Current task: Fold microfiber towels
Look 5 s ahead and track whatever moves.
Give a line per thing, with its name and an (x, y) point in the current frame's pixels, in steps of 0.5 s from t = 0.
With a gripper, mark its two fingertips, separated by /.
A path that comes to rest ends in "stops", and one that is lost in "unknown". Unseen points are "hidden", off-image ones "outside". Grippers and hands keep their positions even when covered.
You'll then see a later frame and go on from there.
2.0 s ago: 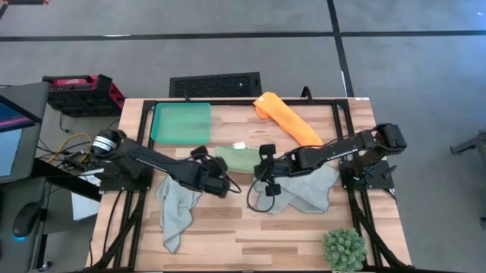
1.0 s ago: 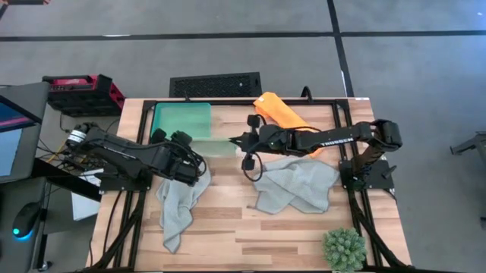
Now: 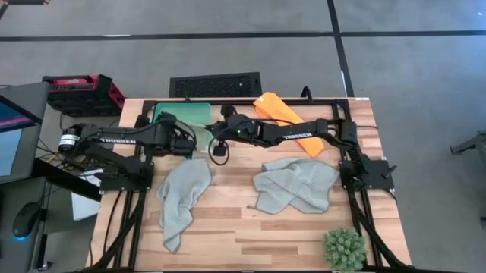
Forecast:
light green towel: (188, 136) (185, 132) (183, 129) (183, 126) (183, 125) (183, 124) (182, 122) stops
robot's left gripper: (164, 121)/(164, 121) (157, 112)/(157, 112) (159, 112)/(159, 112) (162, 109)/(162, 109) (164, 108)/(165, 108) (159, 106)/(159, 106) (163, 103)/(163, 103) (168, 100)/(169, 100) (169, 99)/(172, 102) (167, 100)/(173, 106) (181, 109)/(186, 115)
robot's right gripper: (205, 127)/(206, 127) (202, 118)/(202, 118) (203, 113)/(203, 112) (205, 107)/(205, 107) (206, 104)/(206, 104) (205, 105)/(206, 104) (205, 105)/(205, 104) (203, 109)/(204, 106) (203, 109)/(204, 106) (205, 109)/(206, 107) (224, 122)/(225, 119)

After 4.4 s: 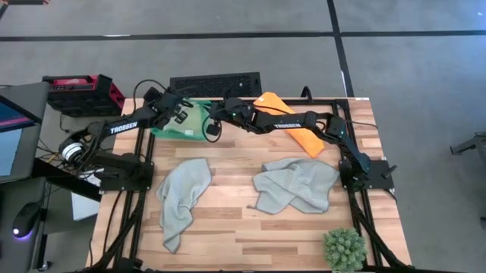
robot's left gripper: (166, 97)/(173, 103) (177, 104)/(183, 110) (198, 137)/(202, 145) (234, 170)/(234, 180) (255, 197)/(253, 206) (258, 204)/(257, 213) (258, 202)/(257, 211) (259, 202)/(258, 211) (256, 200)/(257, 208) (253, 201)/(254, 203) (246, 186)/(246, 186)
robot's right gripper: (204, 108)/(205, 105) (217, 120)/(218, 117) (255, 146)/(255, 142) (276, 158)/(276, 154) (279, 160)/(279, 156) (285, 173)/(284, 170) (286, 177)/(285, 174) (286, 177)/(285, 173) (286, 177)/(285, 173) (286, 177)/(286, 173) (288, 185)/(287, 181)

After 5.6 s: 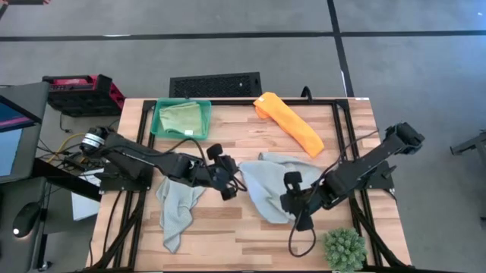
grey towel: (282, 184) (282, 184) (281, 183) (281, 181) (281, 180) (281, 180) (280, 179) (277, 176) (274, 172) (271, 167) (262, 147)
robot's left gripper: (240, 168)/(240, 168) (240, 163)/(240, 163) (241, 156)/(241, 156) (242, 154)/(242, 154) (245, 153)/(245, 153) (245, 153)/(245, 153) (244, 153)/(244, 153) (244, 153)/(244, 153) (235, 154)/(235, 155) (232, 148)/(232, 148) (221, 120)/(221, 120)
robot's right gripper: (283, 205)/(282, 202) (280, 220)/(279, 217) (276, 216)/(275, 213) (275, 216)/(273, 210) (269, 217)/(267, 207) (263, 215)/(262, 206) (262, 217)/(263, 209) (263, 211)/(263, 210) (271, 206)/(271, 205) (287, 172)/(287, 172) (300, 122)/(300, 122)

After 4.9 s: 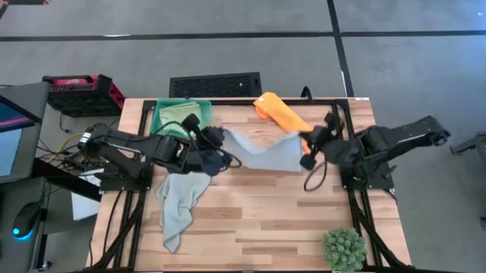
grey towel: (264, 154) (258, 121) (258, 125) (259, 148) (257, 170) (257, 174) (257, 170) (257, 166) stops
robot's left gripper: (223, 127)/(223, 127) (209, 92)/(209, 92) (214, 119)/(214, 119) (208, 160)/(208, 160) (206, 190)/(206, 190) (205, 197)/(205, 197) (211, 180)/(211, 180) (214, 164)/(214, 164) (217, 159)/(217, 159) (217, 157)/(217, 158) (215, 152)/(220, 157)
robot's right gripper: (297, 133)/(297, 132) (302, 91)/(302, 91) (294, 126)/(294, 125) (290, 172)/(290, 172) (291, 204)/(291, 204) (292, 208)/(292, 207) (293, 186)/(293, 186) (295, 165)/(295, 164) (295, 158)/(295, 157) (294, 156)/(295, 154) (292, 155)/(295, 149)

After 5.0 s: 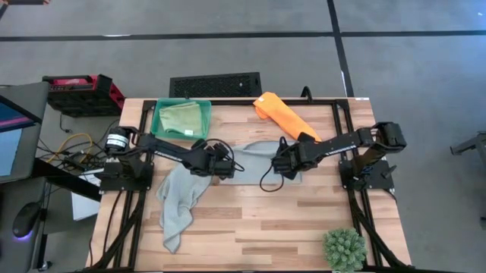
grey towel: (259, 163) (259, 164) (259, 164) (259, 164) (259, 164) (262, 163) (270, 162) (276, 162) (279, 160) stops
robot's left gripper: (215, 152)/(220, 157) (218, 158)/(223, 165) (225, 179)/(226, 188) (225, 178)/(226, 186) (223, 181)/(223, 182) (242, 172)/(242, 172) (263, 166)/(263, 166) (282, 163)/(282, 163) (289, 150)/(289, 150) (286, 135)/(286, 135) (293, 148)/(293, 148)
robot's right gripper: (292, 155)/(295, 149) (291, 170)/(293, 160) (292, 187)/(292, 177) (292, 187)/(292, 177) (295, 187)/(295, 177) (296, 184)/(297, 174) (297, 179)/(299, 168) stops

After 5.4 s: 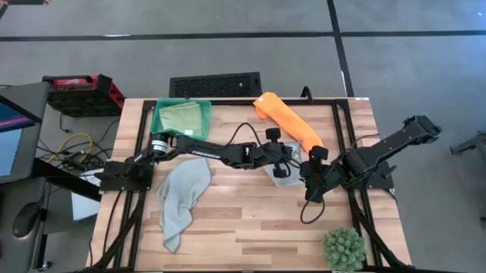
grey towel: (283, 163) (282, 164) (281, 165) (279, 165) (279, 165) (270, 165) (259, 165) (254, 165) stops
robot's left gripper: (292, 148)/(293, 149) (291, 151)/(292, 158) (278, 148)/(279, 157) (269, 160)/(269, 168) (266, 161)/(267, 169) (245, 163)/(246, 171) (243, 164)/(244, 173) (244, 187)/(243, 195) (244, 187)/(244, 195) (242, 181)/(243, 189) (241, 183)/(241, 184)
robot's right gripper: (299, 179)/(301, 169) (299, 179)/(301, 169) (300, 179)/(301, 169) (299, 180)/(301, 169) (299, 180)/(301, 169) (299, 180)/(301, 169) (299, 181)/(299, 170) (279, 196)/(276, 186) (273, 191)/(271, 182) (273, 188)/(271, 178) (274, 187)/(273, 180)

